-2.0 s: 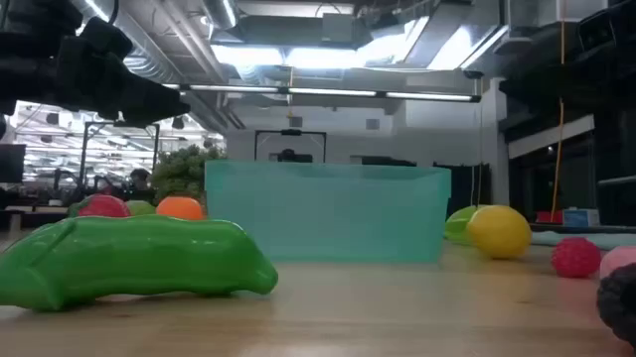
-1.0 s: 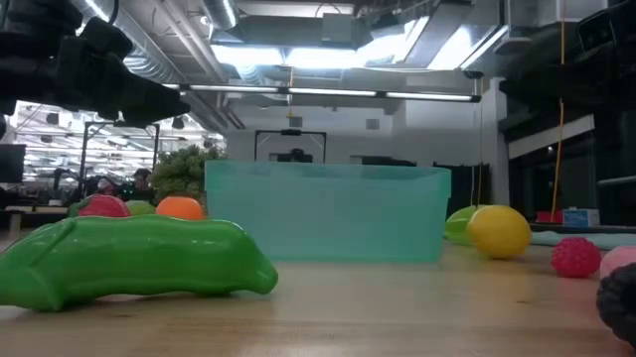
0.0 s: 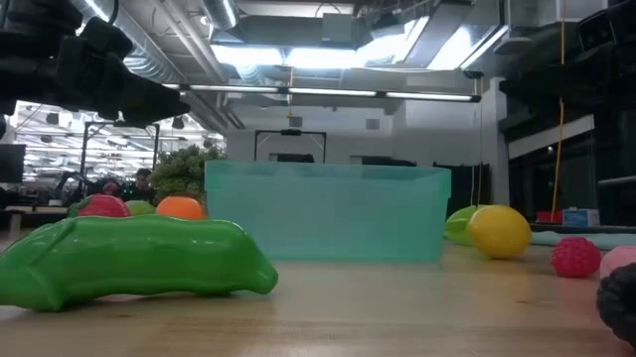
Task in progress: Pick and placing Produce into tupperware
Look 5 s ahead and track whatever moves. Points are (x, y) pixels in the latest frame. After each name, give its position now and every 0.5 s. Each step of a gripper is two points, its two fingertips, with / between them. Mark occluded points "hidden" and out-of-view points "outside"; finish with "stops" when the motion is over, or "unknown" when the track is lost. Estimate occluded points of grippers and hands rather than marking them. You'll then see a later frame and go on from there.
robot's left gripper: (190, 111)/(179, 100) (190, 111)/(179, 100) (190, 111)/(179, 100) (190, 111)/(179, 100) (190, 110)/(179, 100) (190, 109)/(180, 99) (190, 100)/(178, 86) (194, 80)/(180, 62) (207, 82)/(196, 64) (220, 92)/(210, 73) (222, 112)/(212, 96)
robot's right gripper: (523, 80)/(503, 88) (523, 80)/(503, 88) (523, 80)/(503, 88) (523, 80)/(503, 88) (522, 77)/(502, 89) (522, 76)/(502, 90) (522, 75)/(502, 89) (522, 48)/(504, 63) (509, 59)/(494, 73) (491, 65)/(479, 78) (483, 61)/(472, 74)

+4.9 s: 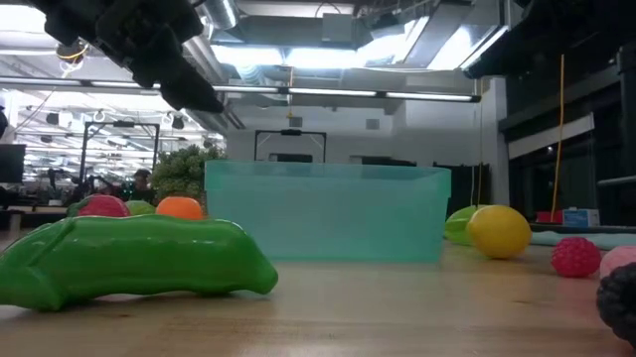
robot's left gripper: (222, 111)/(212, 96) (222, 112)/(212, 96) (222, 111)/(212, 96) (223, 110)/(211, 97) (223, 111)/(211, 97) (223, 111)/(211, 98) (223, 111)/(211, 98) (214, 122)/(201, 110) stops
robot's right gripper: (483, 61)/(472, 74) (491, 68)/(476, 83) (498, 85)/(476, 102) (506, 128)/(490, 145) (474, 123)/(475, 140) (470, 144)/(465, 154) (461, 164)/(470, 169) (466, 205)/(480, 201) (464, 224)/(481, 218) (472, 249)/(486, 239) (471, 256)/(483, 244)

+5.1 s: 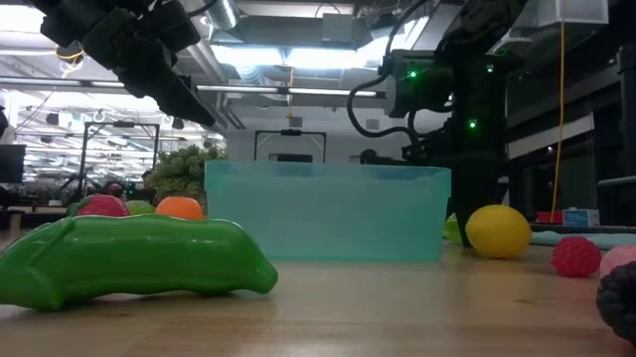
light green toy starfruit: (472, 226) (472, 226) (472, 226) (466, 203) (450, 149) (450, 119) (442, 97) (435, 64) (416, 64) (388, 80) (361, 94)
robot's left gripper: (212, 124)/(199, 112) (212, 124)/(199, 112) (212, 124)/(199, 112) (212, 124)/(199, 112) (212, 124)/(199, 112) (214, 111)/(200, 99) (213, 90)/(198, 77) (205, 69)/(186, 55) stops
robot's right gripper: (470, 256)/(483, 244) (470, 254)/(478, 247) (469, 255)/(477, 248) (454, 223)/(462, 222) (437, 163)/(443, 167) (438, 127)/(442, 135) (427, 93)/(423, 107) (425, 59)/(413, 74) (409, 60)/(396, 75) (374, 82)/(364, 95) (351, 98)/(343, 111)

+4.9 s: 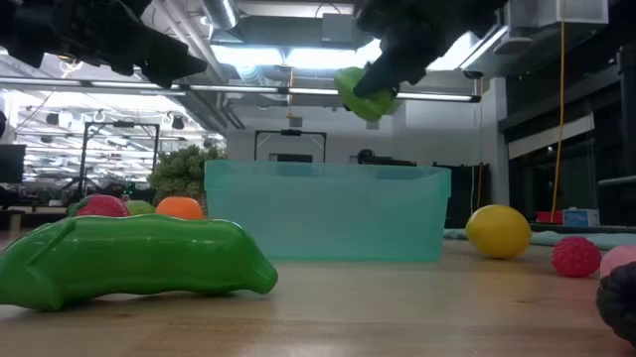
light green toy starfruit: (364, 94) (351, 94) (339, 113) (326, 171) (316, 210) (313, 221) (314, 226) stops
robot's right gripper: (354, 97)/(346, 110) (342, 99)/(333, 113) (339, 113)/(329, 126) (315, 174)/(306, 182) (310, 219)/(303, 221) (309, 225)/(302, 226) (310, 228)/(303, 229) (307, 222)/(299, 224) (307, 205)/(299, 209) (310, 140)/(301, 149) (365, 93)/(354, 105)

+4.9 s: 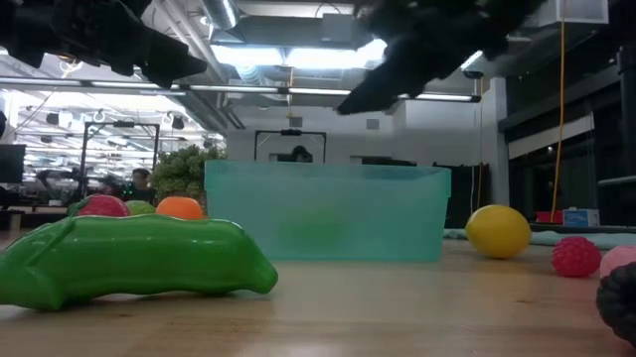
robot's left gripper: (206, 66)/(187, 52) (206, 66)/(187, 52) (207, 61)/(190, 47) (207, 64)/(190, 46) (208, 65)/(192, 48) (210, 69)/(191, 47) (219, 66)/(201, 42) (226, 98)/(208, 80) (209, 130)/(191, 115) (204, 134)/(186, 120) (207, 134)/(194, 127)
robot's right gripper: (352, 101)/(341, 113) (419, 84)/(402, 99) (456, 84)/(438, 100) (454, 81)/(438, 98) (452, 81)/(437, 98) (452, 81)/(437, 99) (452, 81)/(437, 98) (452, 82)/(437, 99) stops

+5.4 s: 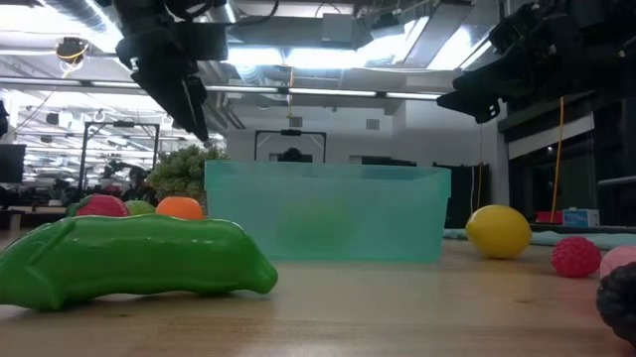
orange toy fruit: (180, 217) (180, 217) (180, 217) (180, 217) (179, 217) (179, 217) (192, 166) (205, 108) (210, 84) (215, 77) (219, 78)
robot's left gripper: (204, 143)/(191, 134) (194, 191)/(177, 191) (187, 224)/(168, 227) (186, 233)/(167, 238) (187, 233)/(171, 238) (184, 233)/(173, 237) (200, 186)/(191, 183) (226, 115)/(220, 106) (233, 91)/(222, 80) (235, 88)/(223, 75) (239, 91)/(237, 83)

